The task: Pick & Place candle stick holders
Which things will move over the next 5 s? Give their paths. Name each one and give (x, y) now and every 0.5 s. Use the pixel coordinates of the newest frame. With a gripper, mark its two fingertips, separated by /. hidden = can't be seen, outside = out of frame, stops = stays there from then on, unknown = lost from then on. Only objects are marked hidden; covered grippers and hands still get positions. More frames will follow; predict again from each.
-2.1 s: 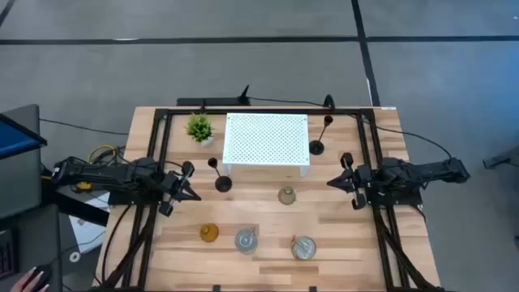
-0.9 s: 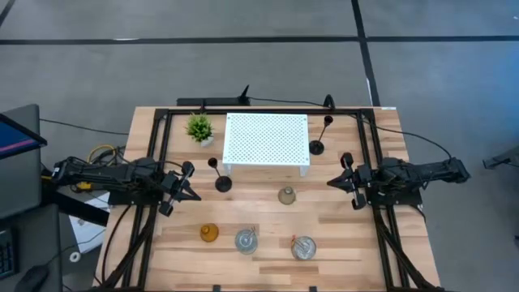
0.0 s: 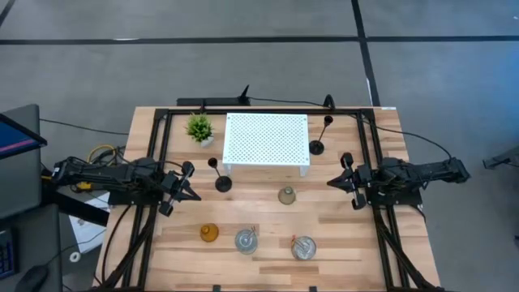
left gripper: (201, 199)/(200, 200) (201, 199)/(200, 200) (201, 199)/(200, 200) (202, 197)/(201, 199) (207, 190)/(207, 192) (214, 182)/(214, 183) (214, 182)/(214, 183) (214, 182)/(214, 183) (214, 178)/(214, 179) (214, 174)/(214, 177) (216, 173)/(216, 177)

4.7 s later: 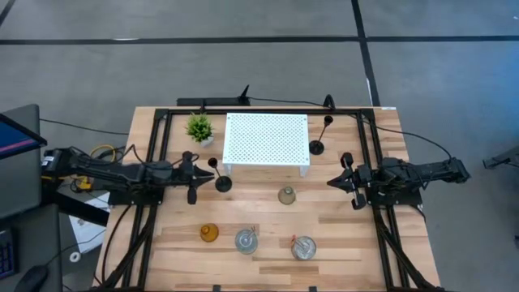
black candlestick holder: (220, 176) (220, 176) (220, 176) (220, 176) (220, 176) (221, 176) (226, 167) (232, 158) (236, 148) (238, 133) (240, 119)
left gripper: (214, 174)/(214, 177) (217, 173)/(217, 177) (219, 172)/(220, 178) (221, 171)/(222, 178) (222, 172)/(222, 177) (222, 173)/(222, 175) (228, 164)/(228, 167) (234, 155)/(234, 158) (239, 145)/(239, 148) (241, 131)/(241, 133) (243, 116)/(244, 118)

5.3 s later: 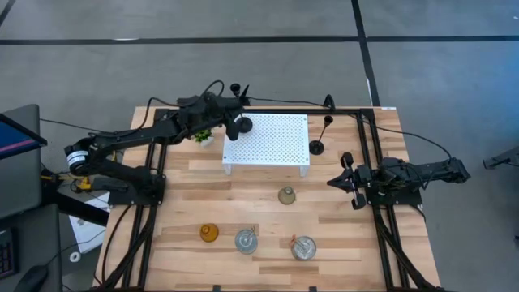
left gripper: (244, 107)/(245, 109) (244, 109)/(245, 111) (244, 109)/(245, 112) (244, 109)/(245, 112) (243, 108)/(246, 112) (241, 105)/(247, 113) (240, 104)/(248, 114) (239, 105)/(248, 116) (234, 114)/(242, 125) (231, 131)/(235, 141) (233, 156)/(234, 162)

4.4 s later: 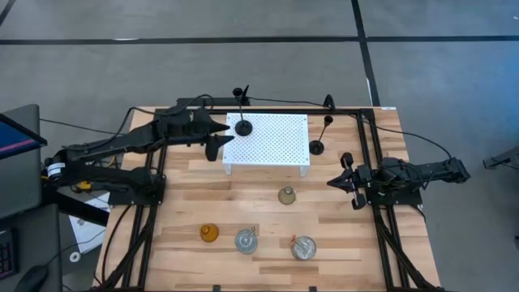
left gripper: (230, 127)/(235, 137) (232, 151)/(234, 158) (234, 175)/(234, 178) (233, 182)/(232, 185) stops
right gripper: (327, 182)/(327, 184) (327, 182)/(327, 184) (327, 182)/(327, 184) (326, 173)/(326, 174) (325, 161)/(325, 162) (325, 156)/(324, 157) (326, 154)/(324, 156) (328, 147)/(323, 151) stops

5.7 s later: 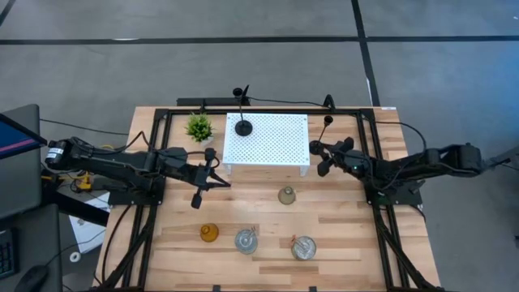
black candlestick holder: (320, 137) (320, 136) (319, 135) (322, 135) (330, 133) (336, 131) (315, 148) (299, 152) (282, 152) (269, 151) (267, 150)
left gripper: (231, 184)/(231, 187) (231, 184)/(231, 187) (231, 184)/(231, 187) (231, 184)/(231, 187) (232, 180)/(232, 182) (234, 169)/(234, 170) (245, 143)/(245, 144) (262, 135)/(262, 140) (269, 134)/(270, 143) (271, 138)/(271, 149) (270, 142)/(270, 150)
right gripper: (321, 143)/(317, 149) (321, 138)/(316, 145) (319, 136)/(316, 141) (322, 136)/(320, 139) (329, 136)/(328, 138) (332, 134)/(332, 136) (312, 149)/(312, 152) (297, 153)/(297, 155) (279, 153)/(279, 155) (267, 152)/(267, 154) (265, 152)/(265, 154)

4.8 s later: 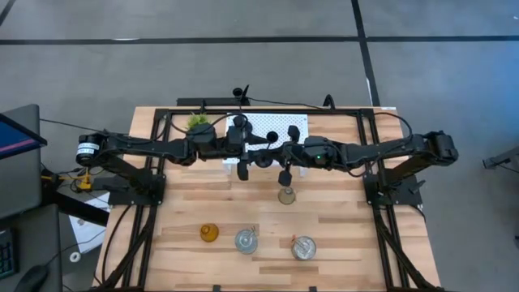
black candlestick holder: (267, 150) (267, 151) (267, 152) (258, 145) (249, 137) (242, 136) stops
left gripper: (270, 141)/(269, 151) (271, 144)/(271, 148) (272, 145)/(272, 148) (263, 137)/(264, 140) (255, 130)/(255, 132) (247, 127)/(248, 130) (243, 128)/(244, 130) (247, 127)/(247, 129) (246, 127)/(247, 129) (242, 124)/(247, 131) (240, 122)/(246, 134)
right gripper: (265, 152)/(265, 154) (265, 152)/(265, 154) (266, 150)/(265, 157) (283, 148)/(282, 152) (299, 146)/(299, 148) (308, 145)/(308, 146) (312, 144)/(311, 145) stops

